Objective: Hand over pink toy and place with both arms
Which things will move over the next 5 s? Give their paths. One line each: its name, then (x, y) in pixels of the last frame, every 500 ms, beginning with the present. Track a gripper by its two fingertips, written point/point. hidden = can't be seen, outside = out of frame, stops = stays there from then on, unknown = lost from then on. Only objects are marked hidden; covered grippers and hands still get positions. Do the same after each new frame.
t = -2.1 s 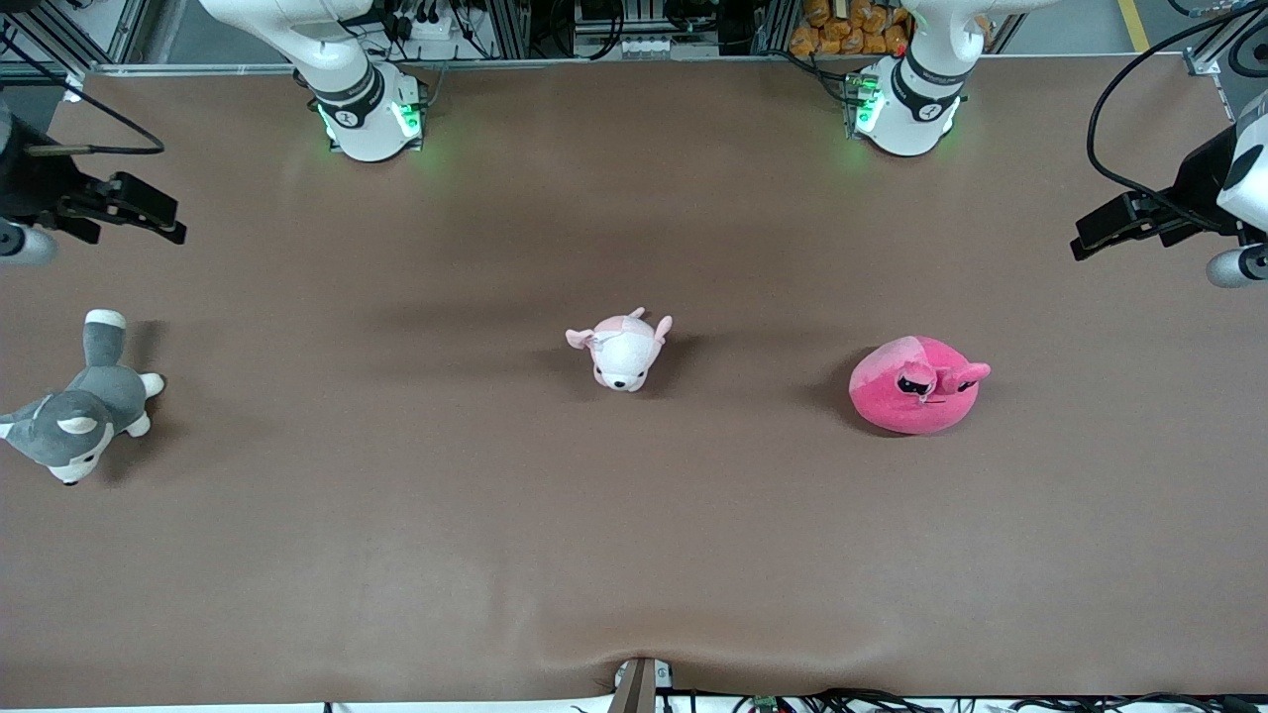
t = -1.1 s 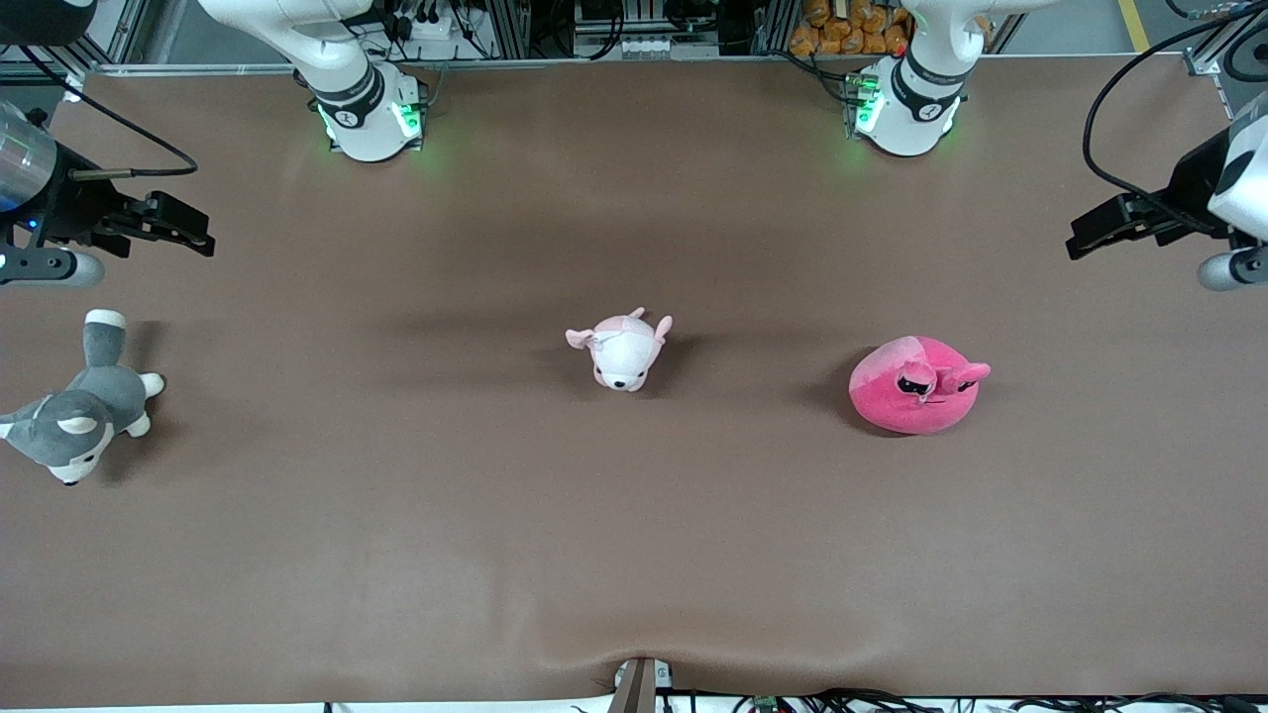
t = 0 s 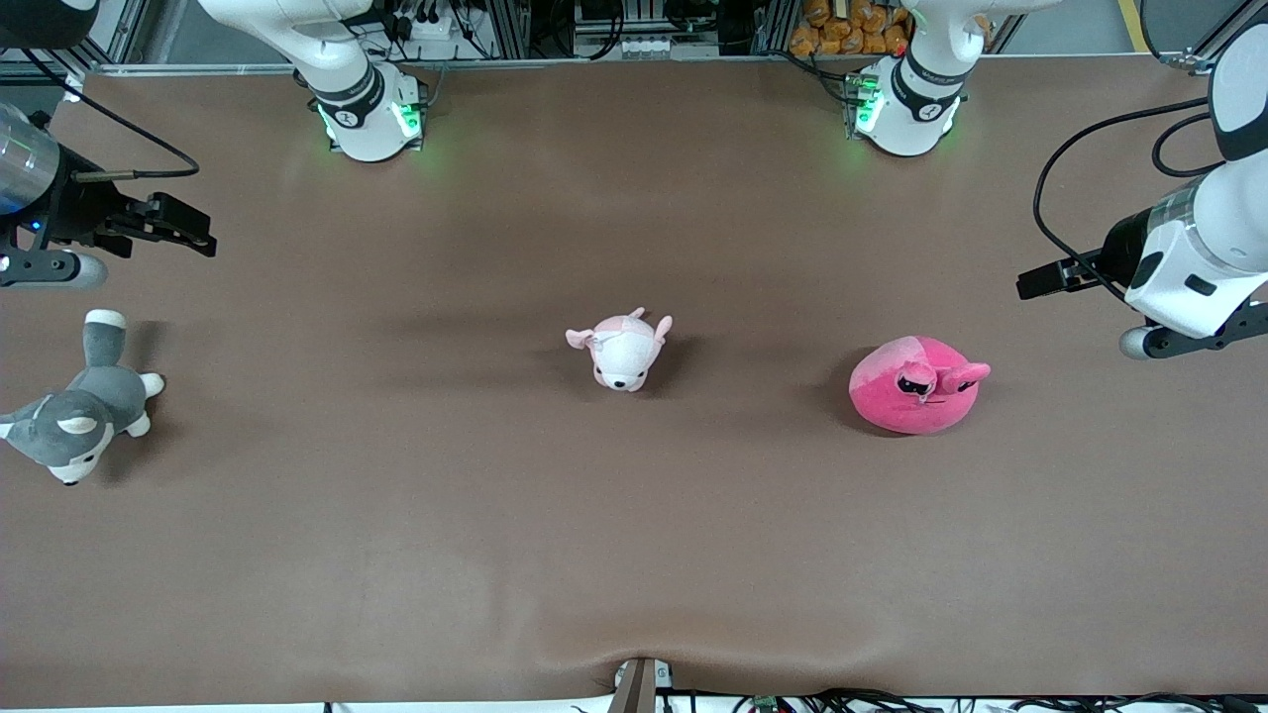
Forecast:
robot's left gripper: (1027, 295)/(1101, 275) (1063, 298)/(1140, 275) (1097, 305)/(1169, 273) (1081, 337)/(1133, 284) (1040, 379)/(1069, 322) (1013, 391)/(1022, 332) (989, 389)/(992, 331) (972, 393)/(973, 337) (959, 392)/(959, 349) (954, 392)/(954, 352) (951, 378)/(951, 367)
robot's right gripper: (133, 250)/(211, 249) (133, 250)/(211, 248) (134, 249)/(211, 248) (135, 249)/(212, 248) (135, 249)/(212, 248) (135, 249)/(213, 248) (136, 249)/(214, 248) (139, 251)/(216, 250) (142, 251)/(219, 250) (192, 281)/(268, 274) (287, 336)/(358, 330)

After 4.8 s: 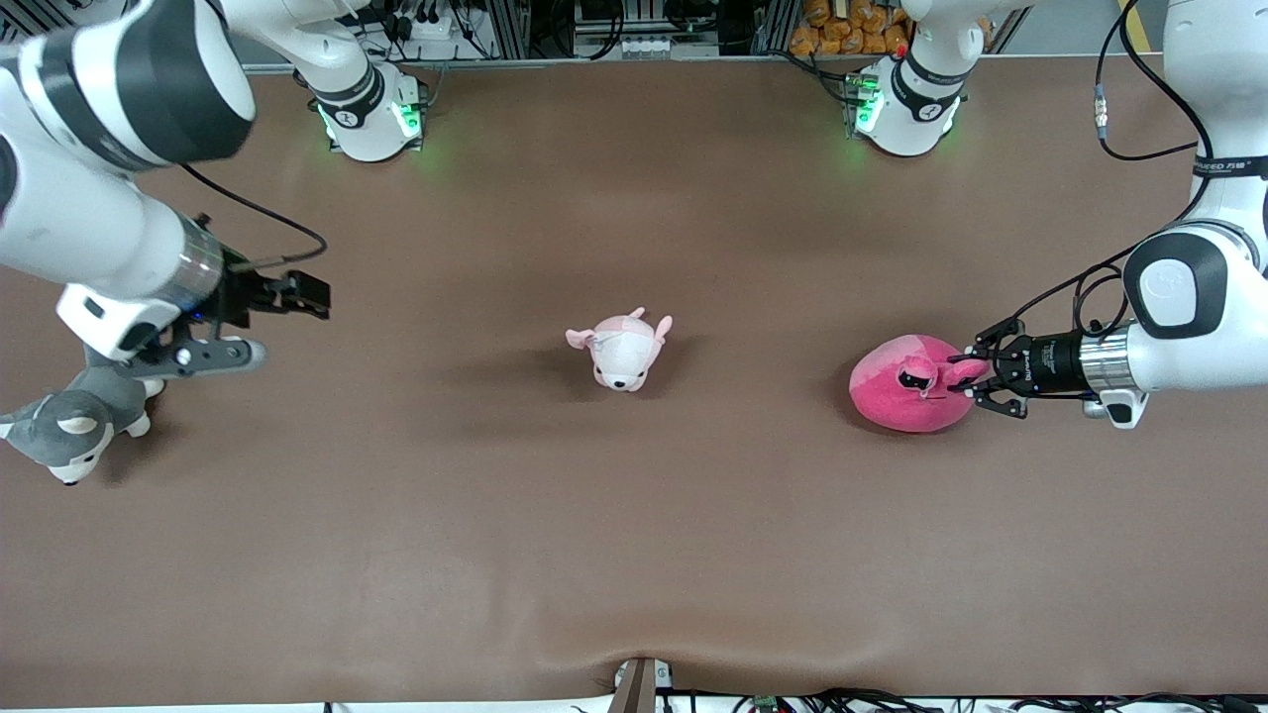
pink flamingo plush: (915, 384) (933, 394) (930, 379) (879, 352) (788, 331) (708, 329) (677, 331) (675, 332) (674, 333) (609, 347) (516, 367)
robot's left gripper: (953, 386)/(953, 359) (956, 378)/(956, 369) (960, 359)/(960, 351) (914, 329)/(915, 320) (809, 302)/(809, 292) (710, 298)/(709, 288) (676, 305)/(674, 295) (676, 306)/(674, 296) (676, 306)/(675, 297) (683, 323)/(678, 290) (739, 362)/(724, 283)
robot's right gripper: (251, 320)/(324, 312) (360, 358)/(428, 356) (387, 361)/(451, 361) (470, 330)/(517, 346) (531, 303)/(563, 348) (592, 293)/(610, 355) (632, 276)/(651, 341) (631, 279)/(650, 338) (646, 301)/(651, 316) (636, 313)/(639, 322) (537, 336)/(539, 344)

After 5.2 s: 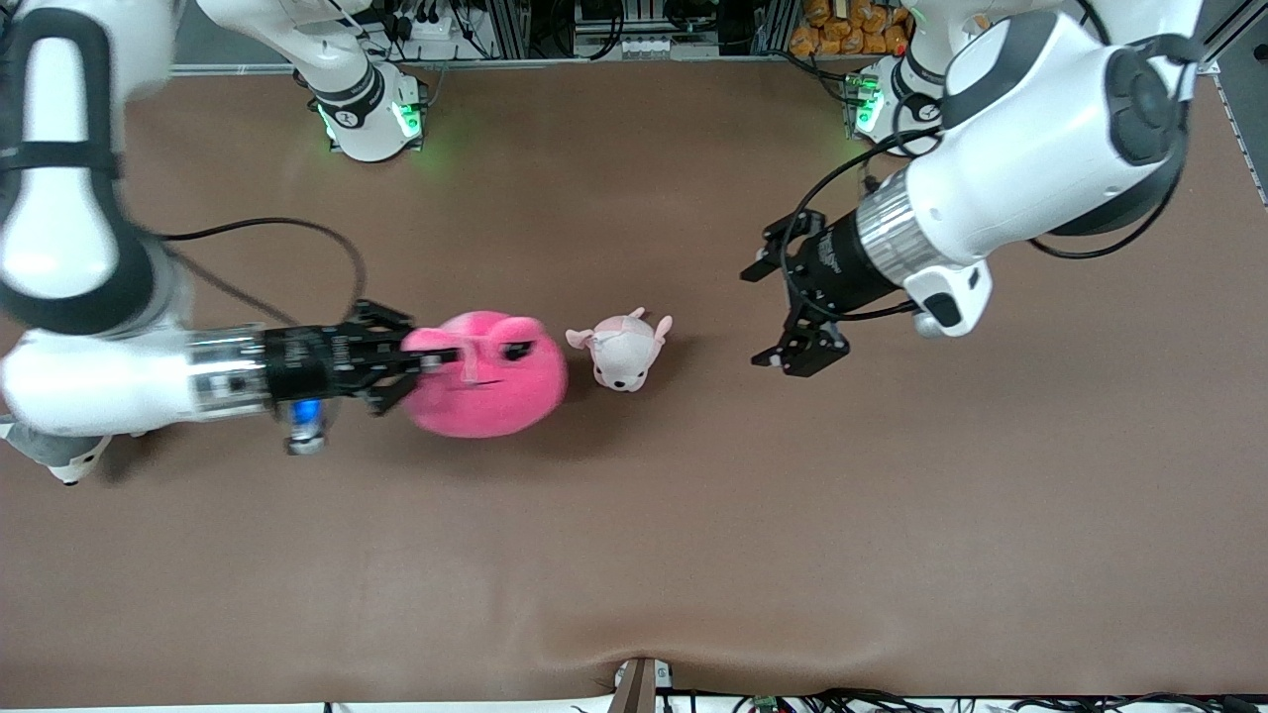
pink flamingo plush: (483, 374) (355, 364) (299, 358) (299, 355) (306, 359) stops
robot's left gripper: (759, 355)/(749, 276) (858, 339)/(879, 271) (926, 325)/(976, 273) (1017, 304)/(1088, 270) (1075, 262)/(1156, 239) (1075, 222)/(1156, 209) (1072, 209)/(1150, 198) (1067, 222)/(1146, 211) (1069, 224)/(1148, 213) (1072, 221)/(1151, 210) (1082, 210)/(1162, 198)
robot's right gripper: (458, 340)/(460, 349) (312, 332)/(313, 339) (249, 329)/(250, 336) (260, 325)/(262, 331) (262, 317)/(269, 341) (226, 317)/(241, 364) (200, 337)/(241, 367) (191, 353)/(249, 361) (148, 334)/(216, 332) (106, 258)/(175, 264) (89, 238)/(163, 248)

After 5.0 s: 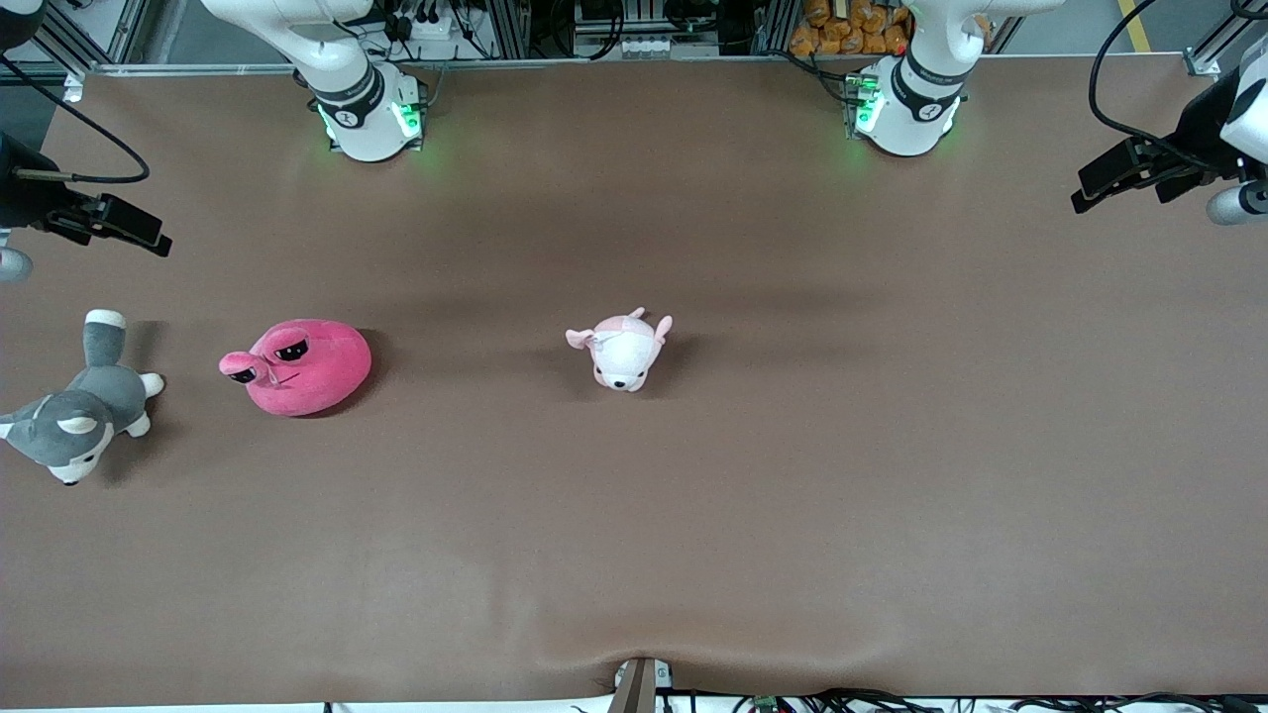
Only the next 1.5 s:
robot's left gripper: (1082, 211)/(1161, 199) (1055, 218)/(1137, 210) stops

